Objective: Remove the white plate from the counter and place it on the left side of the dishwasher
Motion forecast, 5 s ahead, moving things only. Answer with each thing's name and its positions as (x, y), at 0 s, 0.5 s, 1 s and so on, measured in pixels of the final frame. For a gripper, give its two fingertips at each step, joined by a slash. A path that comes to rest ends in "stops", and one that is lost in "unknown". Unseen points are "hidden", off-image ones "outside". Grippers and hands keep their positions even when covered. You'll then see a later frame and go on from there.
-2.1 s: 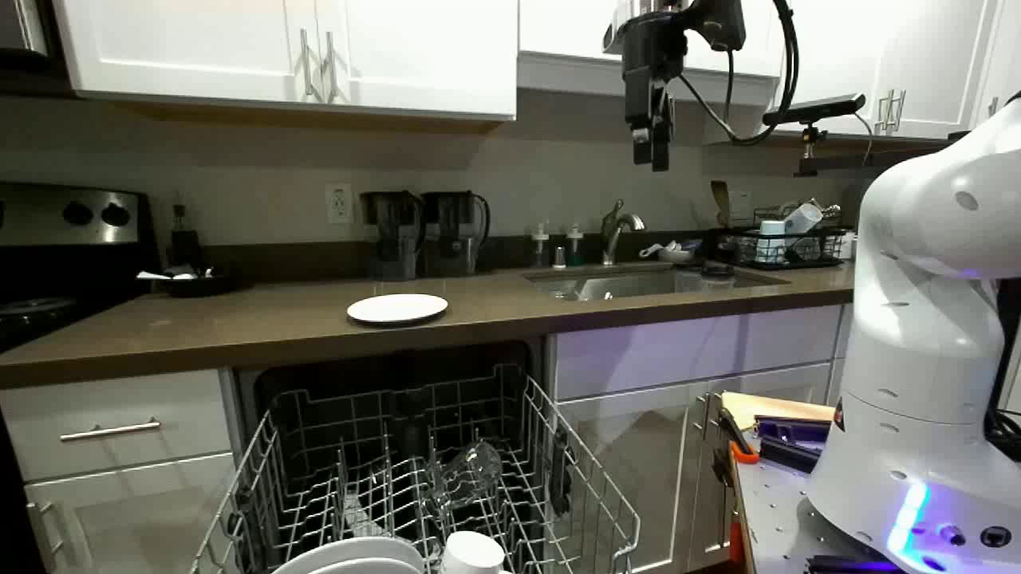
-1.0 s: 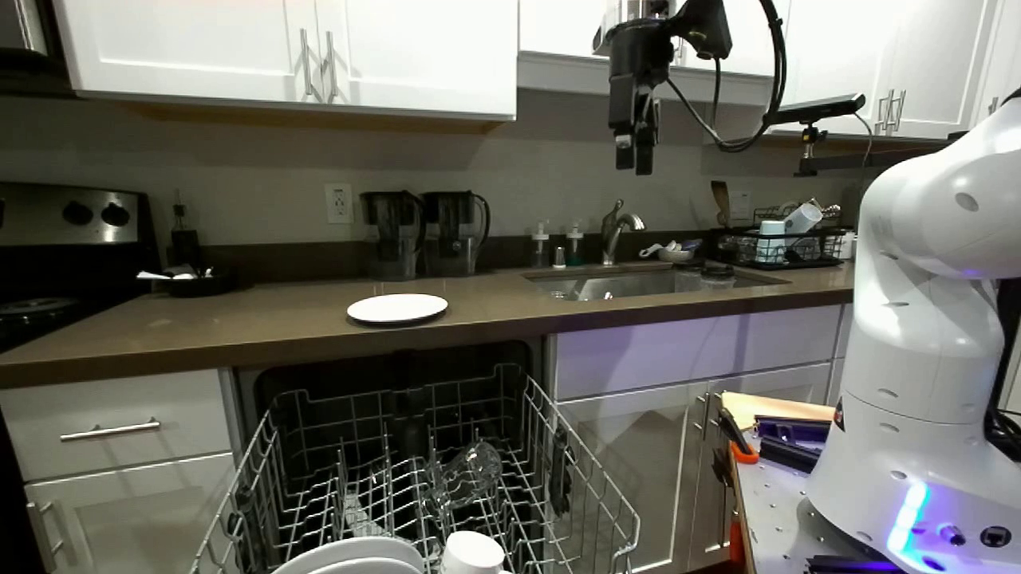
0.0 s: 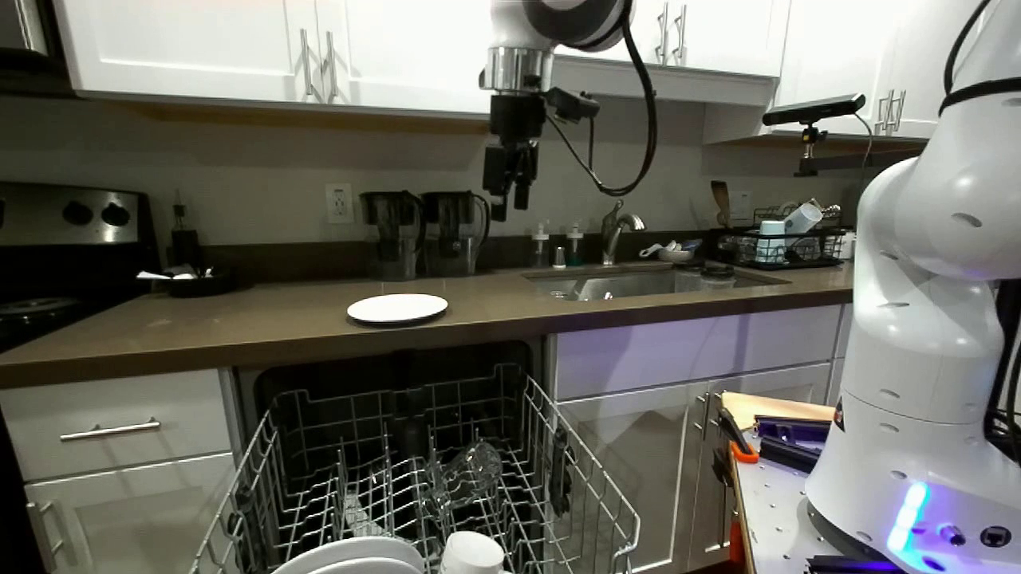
gripper: (522, 210)/(501, 220) (470, 227)/(449, 248) (438, 256)/(418, 282) (413, 272)/(396, 303) (410, 275)/(394, 309) (409, 278)/(392, 311) (399, 280)/(382, 317) (395, 282)/(380, 321) stops

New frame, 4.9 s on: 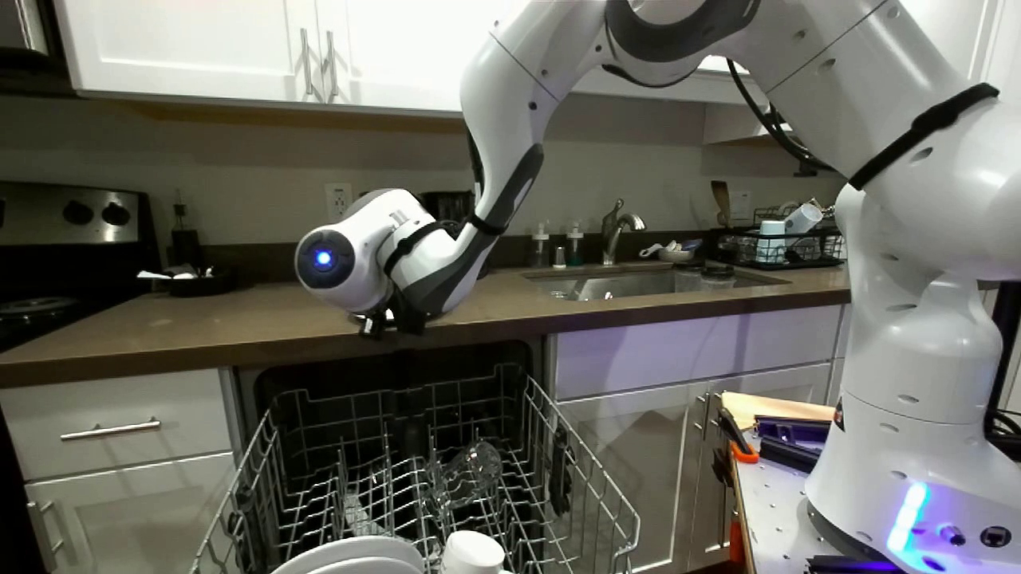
gripper: (391, 288)/(383, 322) (391, 297)/(386, 318) (387, 308)/(387, 310) (386, 311)/(386, 313) (388, 316)/(388, 318) (392, 325)/(391, 330) (397, 318)/(394, 338) (405, 305)/(399, 346) (410, 305)/(405, 342) (401, 316)/(400, 331) (393, 315)/(392, 321)

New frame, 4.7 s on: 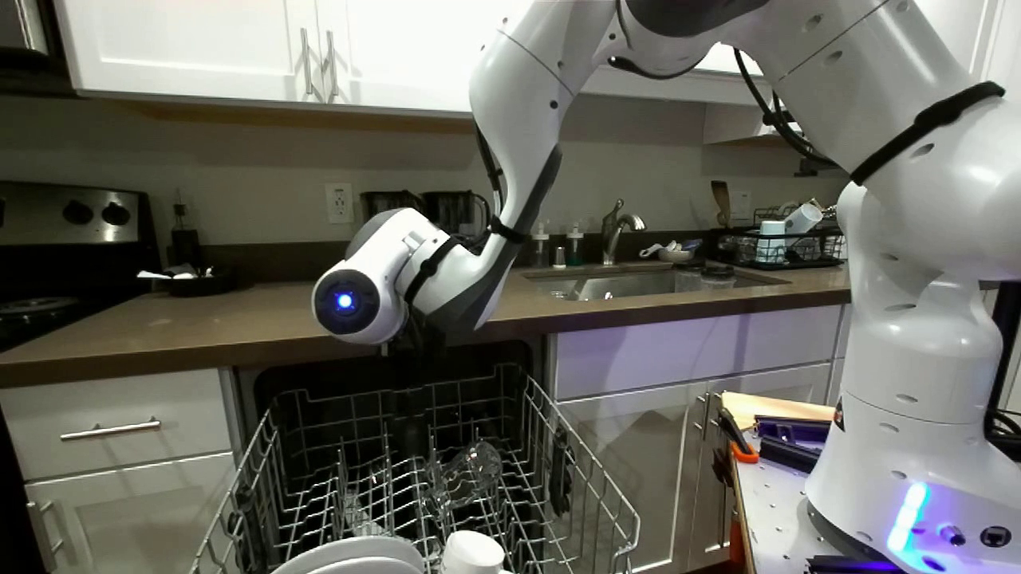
white plate: hidden hidden hidden hidden hidden (431, 323) (421, 344) (410, 391) (399, 438) (379, 401) (368, 384)
gripper: (395, 318)/(394, 324) (394, 316)/(393, 321) (400, 312)/(399, 318) (406, 309)/(405, 315) (429, 316)/(429, 323) (442, 337)/(441, 345) (429, 305)/(429, 312) (432, 356)/(432, 362) (409, 418)/(409, 423) (380, 355)/(381, 359) (375, 356)/(375, 360)

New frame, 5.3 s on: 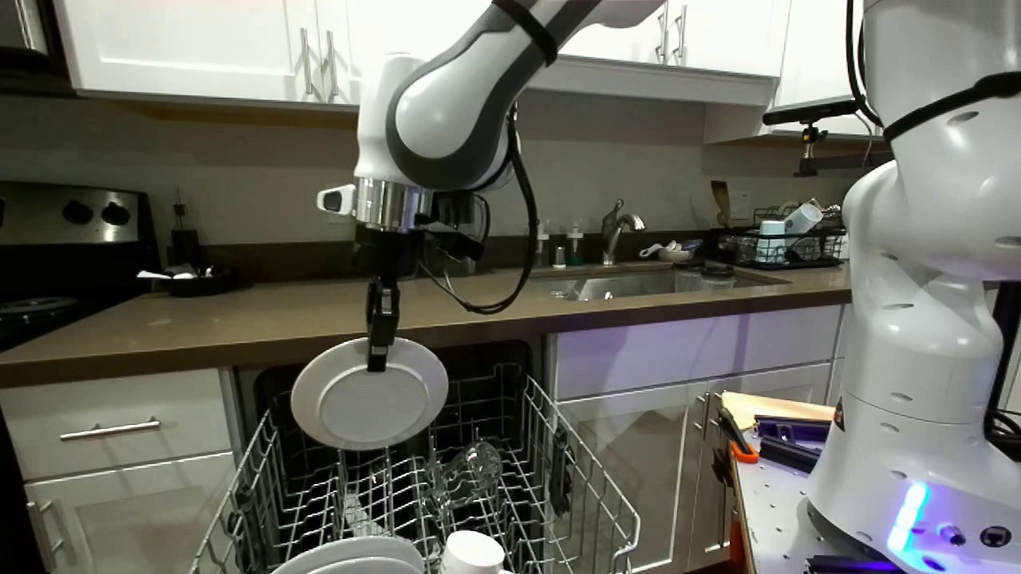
white plate: (368, 394) (374, 422) (372, 447) (362, 466) (354, 485) (353, 504) (349, 521) (344, 530) (343, 541) (341, 552) (340, 564)
gripper: (376, 366)/(376, 370) (379, 395)/(380, 399) (380, 419)/(381, 423) (367, 436)/(367, 440) (359, 454)/(359, 458) (356, 475)/(357, 479) (352, 493)/(352, 497) (346, 504)/(346, 508) (344, 517)/(344, 522) (340, 530)/(340, 535) (334, 533)/(334, 553)

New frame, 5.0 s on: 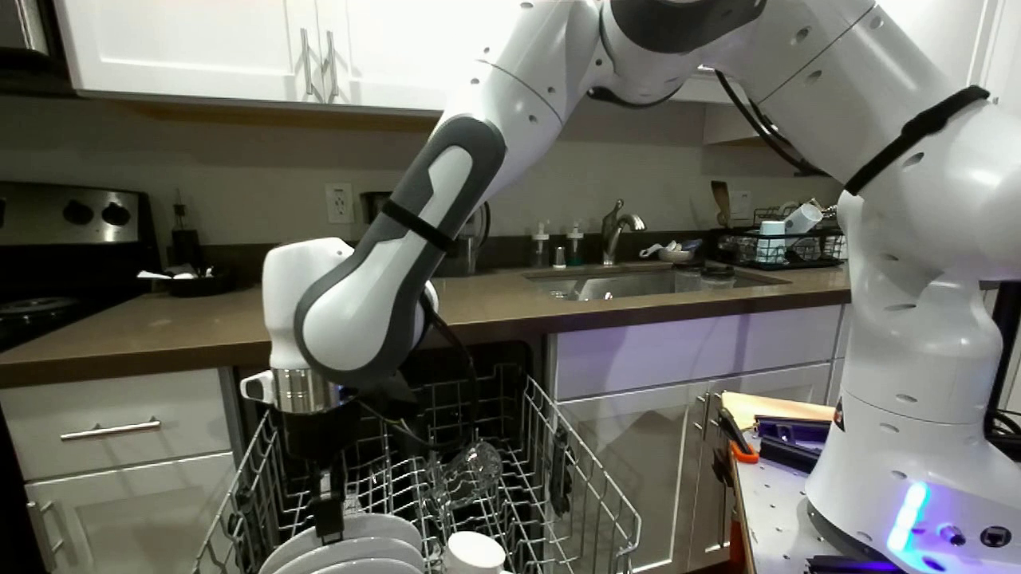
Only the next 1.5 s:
gripper: (334, 533)/(334, 553) (323, 456)/(323, 492) (335, 385)/(338, 422) (374, 337)/(378, 372)

